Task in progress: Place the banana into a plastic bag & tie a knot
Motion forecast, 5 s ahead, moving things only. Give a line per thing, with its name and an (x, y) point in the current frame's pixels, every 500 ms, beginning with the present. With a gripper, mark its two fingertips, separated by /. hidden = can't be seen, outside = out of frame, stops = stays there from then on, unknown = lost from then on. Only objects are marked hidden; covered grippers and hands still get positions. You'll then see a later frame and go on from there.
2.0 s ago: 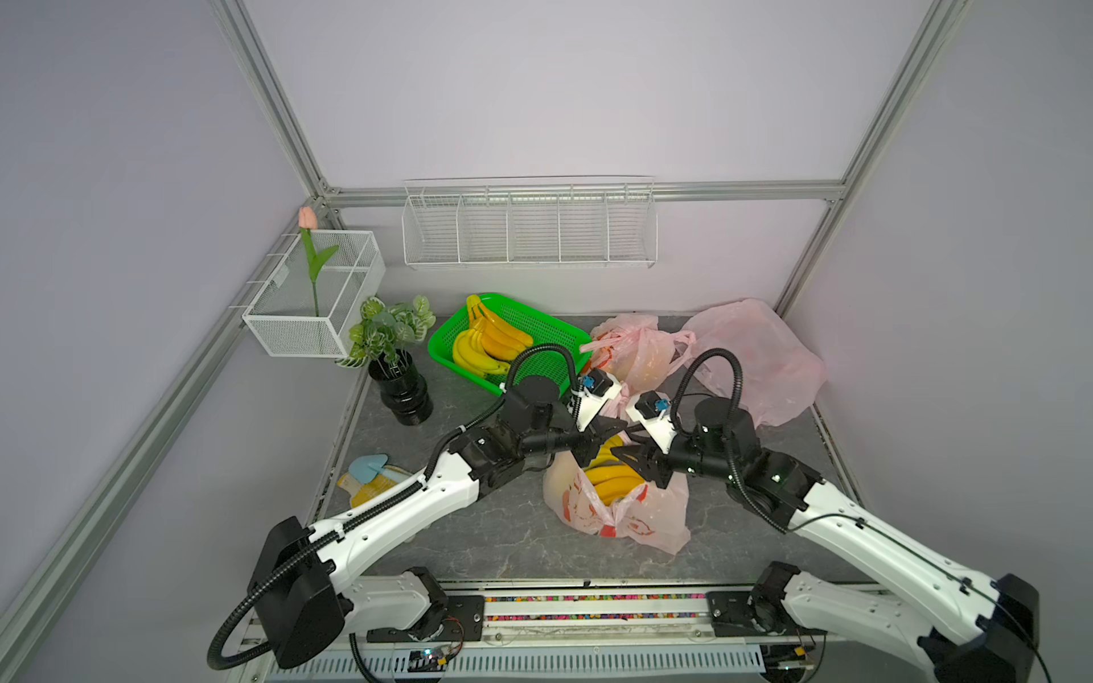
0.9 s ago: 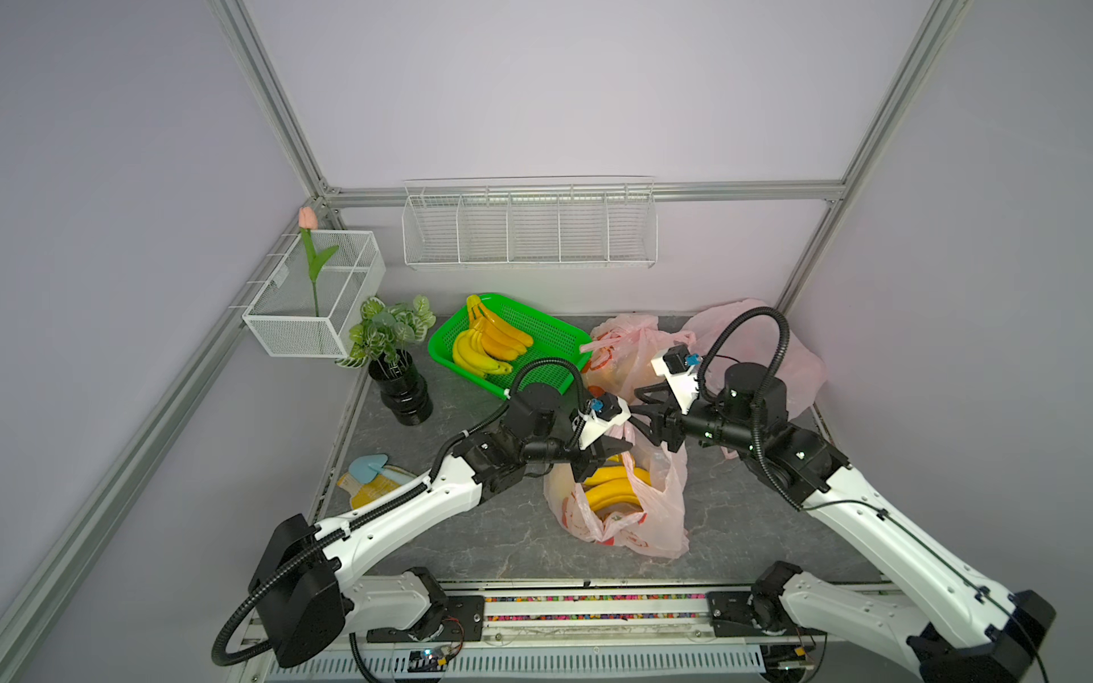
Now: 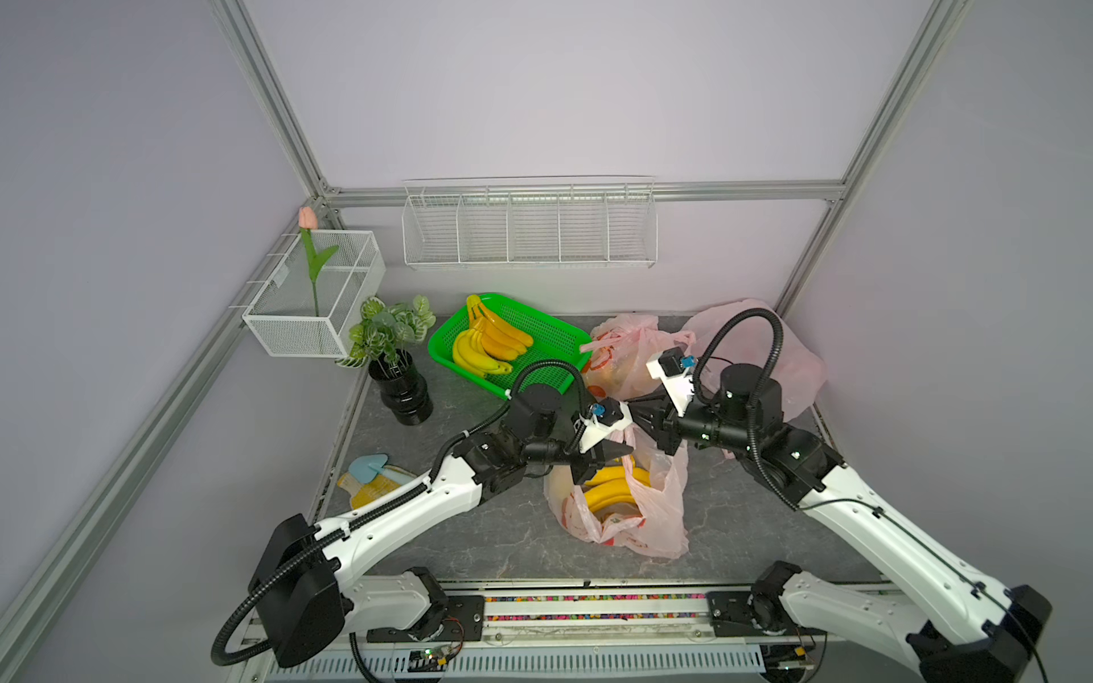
left gripper: (632, 447)/(628, 452) (634, 449)/(628, 454) (632, 444)/(628, 449) (632, 433)/(628, 438) (626, 419)/(622, 424) (622, 417)/(618, 422) (624, 416)/(620, 421) (628, 410)/(624, 417) (618, 400)/(614, 407) (610, 411)/(606, 418) (609, 410)/(605, 417)
right gripper: (625, 403)/(627, 413) (630, 394)/(630, 401) (632, 386)/(632, 393) (634, 397)/(634, 404) (643, 407)/(643, 414) (645, 410)/(645, 417) (640, 411)/(640, 418) (644, 409)/(643, 416) (655, 408)/(653, 415) (634, 431)/(630, 438) (618, 463)/(614, 470)

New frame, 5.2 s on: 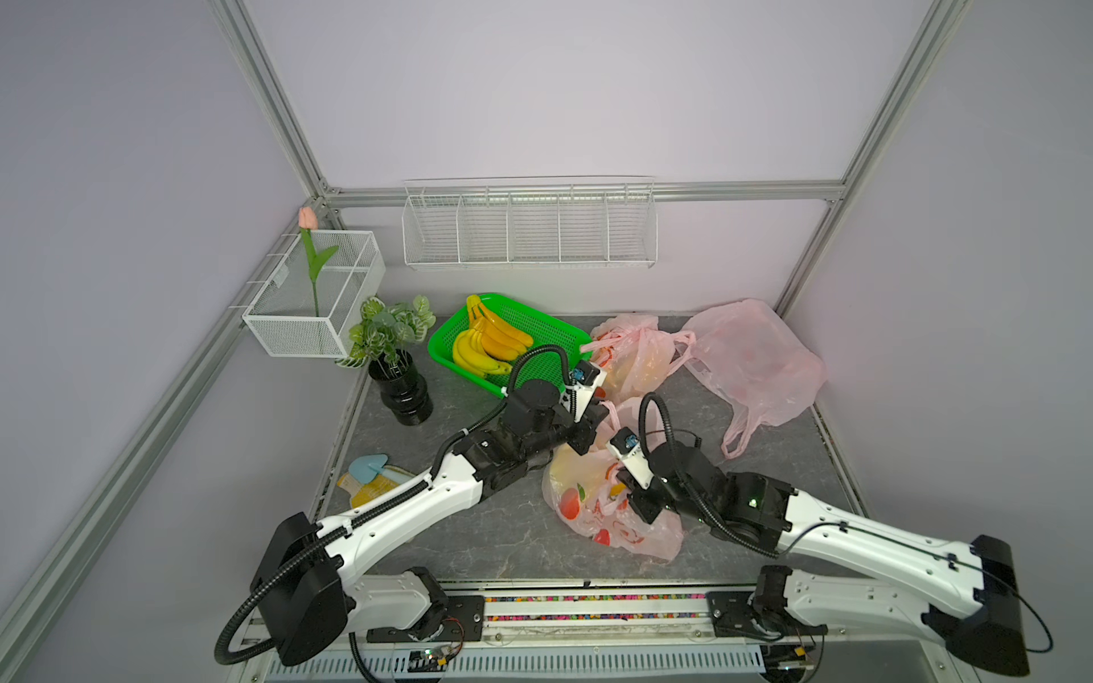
left gripper: (608, 410)/(605, 417) (623, 434)/(619, 441) (630, 449)/(627, 455) (629, 452)/(626, 458) (619, 456)/(616, 461) (612, 450)/(609, 457) (612, 449)/(609, 456) (623, 452)/(620, 459) (628, 455)/(624, 462) (631, 462)/(628, 469) (635, 468)/(631, 474)
right gripper: (620, 470)/(617, 476) (627, 467)/(623, 474) (631, 466)/(628, 472) (634, 464)/(631, 471) (636, 463)/(632, 469) (639, 461)/(635, 467) (639, 454)/(635, 461) (636, 449)/(633, 457) (638, 438)/(634, 452) (640, 429)/(637, 445) (640, 429)/(637, 440)

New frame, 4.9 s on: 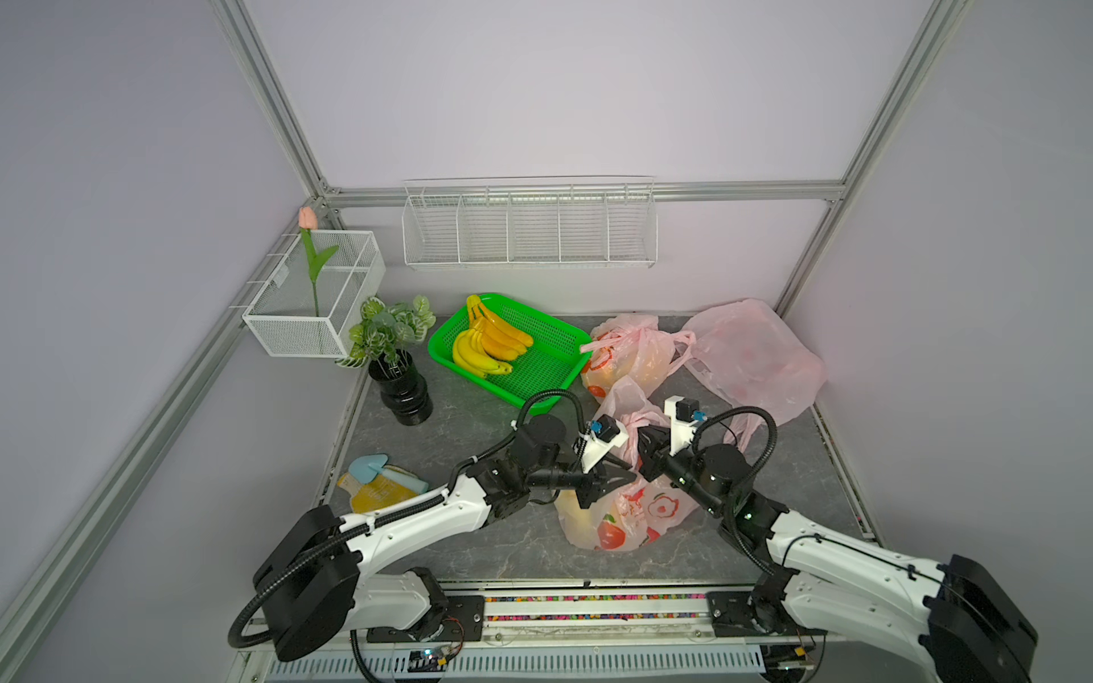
left gripper: (637, 473)/(634, 480) (628, 453)/(624, 460) (618, 433)/(615, 439) (617, 435)/(614, 442) (614, 439)/(610, 449) (604, 430)/(604, 449) (607, 431)/(612, 448) (606, 431)/(613, 447) (609, 434)/(611, 445) stops
right gripper: (640, 429)/(637, 439) (640, 431)/(636, 443) (639, 433)/(636, 448) (638, 435)/(634, 448) (637, 437)/(632, 447) (635, 438)/(631, 446) (633, 440)/(629, 449) (631, 444)/(627, 453) (626, 449)/(621, 460) (631, 451)/(620, 468) (642, 452)/(622, 476)

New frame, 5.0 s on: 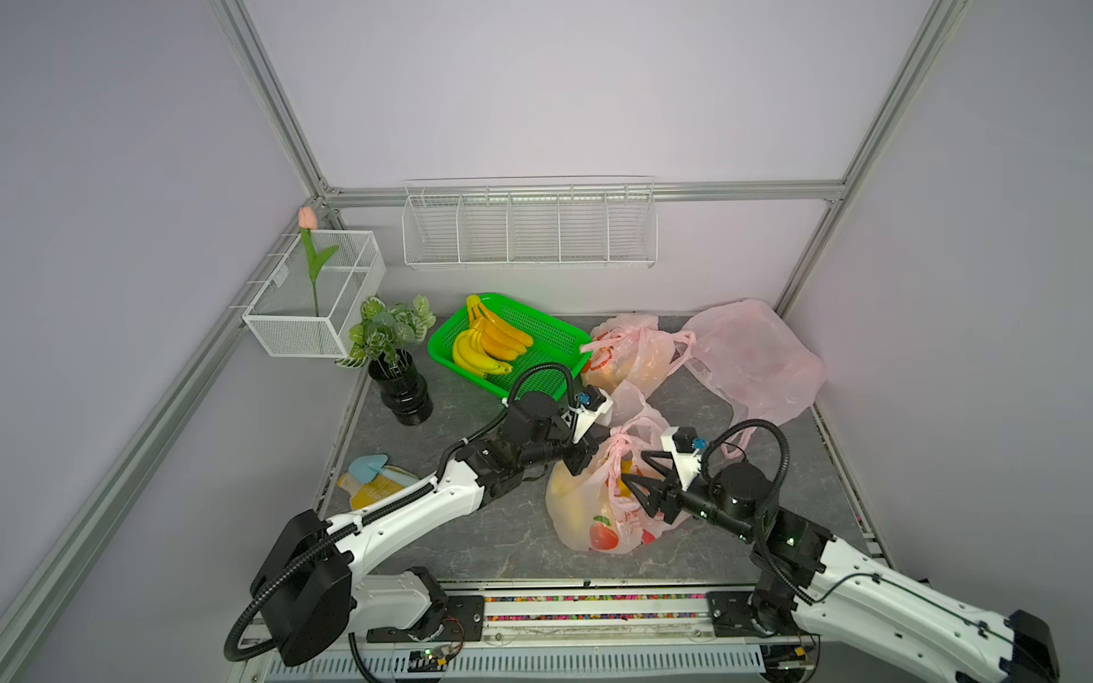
pink plastic bag with fruit print: (615, 478) (615, 478) (616, 476) (616, 471) (615, 467) (616, 468) (613, 470) (613, 470) (614, 470) (617, 463) (622, 451)
yellow banana bunch: (593, 493) (593, 493) (593, 492) (594, 491) (592, 492) (590, 492) (590, 492) (591, 492) (591, 492) (599, 487) (613, 475)
left gripper: (610, 430)/(608, 437) (610, 430)/(608, 437) (604, 429)/(603, 436) (588, 426)/(586, 434) (570, 424)/(568, 432) (558, 426)/(557, 435) (554, 444)/(552, 456) (561, 443)/(558, 463) (577, 439)/(571, 453) (572, 431)/(568, 438) (566, 420)/(564, 427)
right gripper: (642, 452)/(622, 476) (629, 458)/(614, 475) (633, 458)/(627, 463) (656, 453)/(651, 459) (672, 448)/(668, 455) (682, 447)/(679, 453) (679, 449)/(675, 454) (676, 448)/(672, 454) (676, 450)/(672, 455) (683, 441)/(681, 446) (699, 424)/(697, 431)

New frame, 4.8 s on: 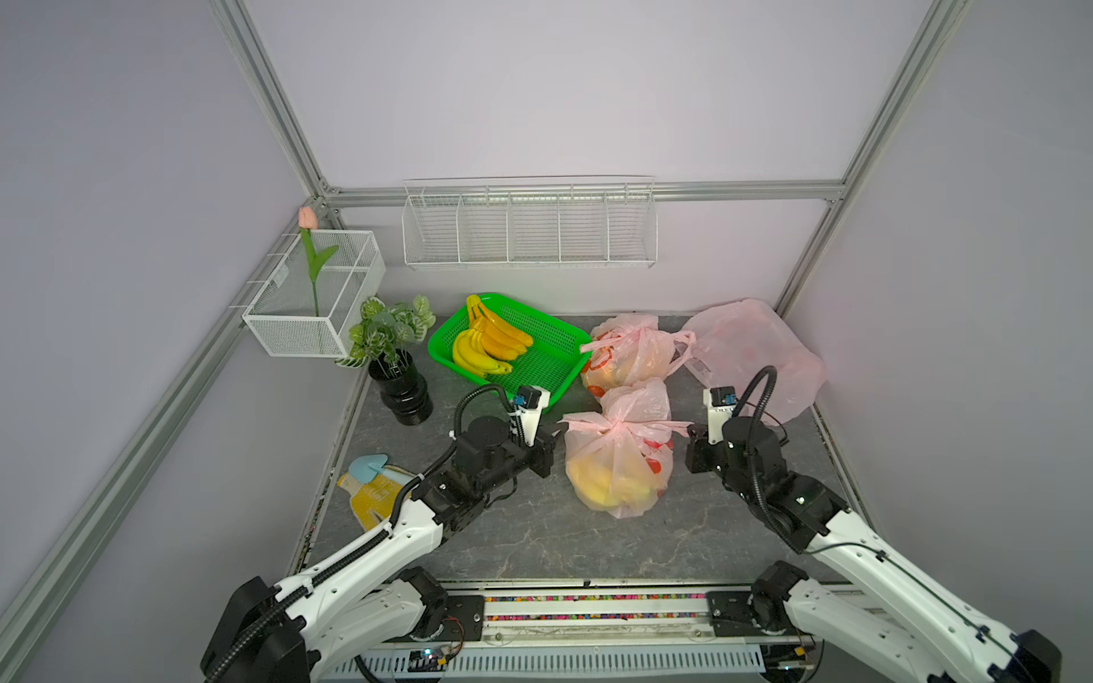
pink plastic bag with fruit print: (620, 454) (625, 446) (645, 430) (664, 414) (680, 401) (680, 401) (678, 401) (678, 407) (680, 410) stops
yellow banana bunch: (610, 480) (618, 468) (635, 450) (652, 431) (666, 417) stops
knotted pink bag of fruit: (634, 359) (634, 355) (629, 347) (625, 338) stops
empty pink plastic bag: (751, 362) (751, 362) (751, 360) (750, 358) (749, 357) (748, 357) (752, 360) (823, 337) (726, 372) (669, 450) (693, 515)
left gripper: (564, 425)/(560, 432) (570, 412)/(569, 418) (560, 391)/(560, 406) (550, 371)/(552, 394) (540, 364)/(543, 392) (531, 408)/(533, 432) (523, 421)/(526, 445) (514, 424)/(517, 450) (503, 425)/(506, 460) (517, 442)/(511, 481) (585, 503)/(566, 533)
right gripper: (692, 425)/(690, 432) (710, 423)/(707, 430) (732, 414)/(727, 425) (754, 404)/(746, 419) (770, 396)/(760, 414) (762, 396)/(751, 408) (776, 382)/(769, 390) (798, 312)/(786, 348) (717, 318)/(717, 341) (665, 421)/(668, 431) (690, 474)/(692, 483)

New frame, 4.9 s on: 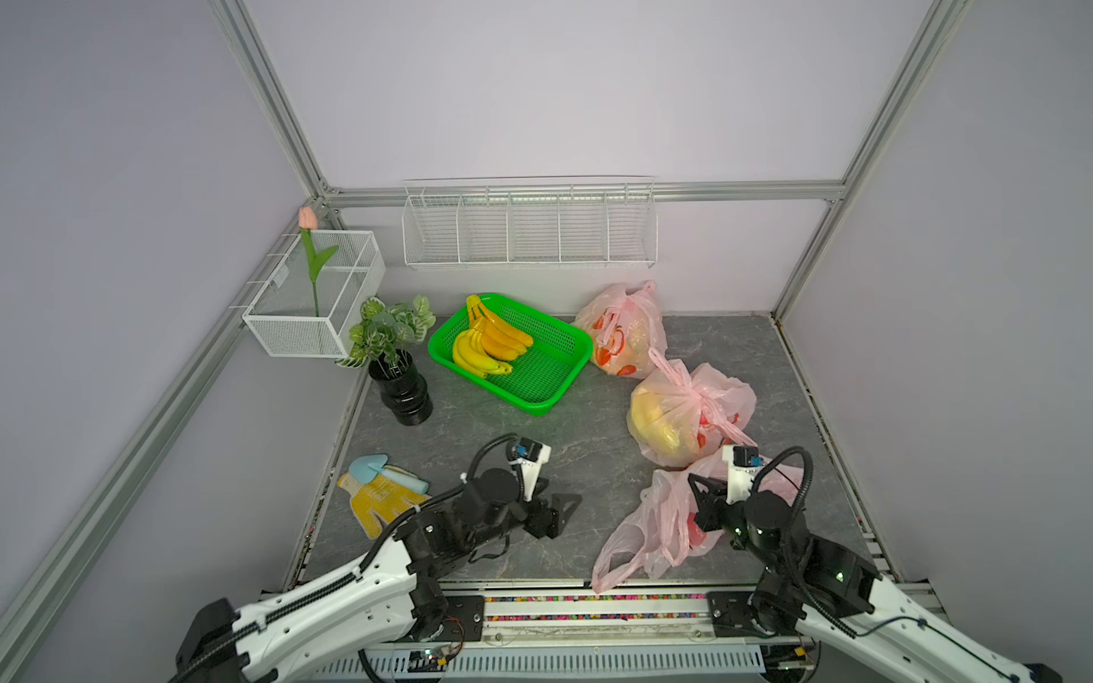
empty pink plastic bag: (692, 516) (698, 512) (698, 507) (647, 491) (635, 493) (626, 504) (607, 535) (598, 520) (599, 503) (603, 487) (605, 480)
left gripper: (579, 499)/(558, 529) (625, 532)/(612, 554) (637, 529)/(631, 541) (563, 447)/(561, 456) (550, 430)/(548, 439) (551, 430)/(550, 439) (558, 435)/(556, 443) (554, 423)/(552, 432) (550, 416)/(549, 425) (548, 407)/(548, 416) (546, 407)/(545, 416)
right gripper: (690, 475)/(692, 483) (690, 472)/(692, 481) (692, 471)/(694, 480) (681, 484)/(682, 495) (681, 472)/(658, 488) (656, 456)/(667, 488) (602, 482)/(626, 513) (570, 496)/(587, 528) (565, 493)/(574, 515) (584, 481)/(588, 493) (608, 477)/(611, 487)

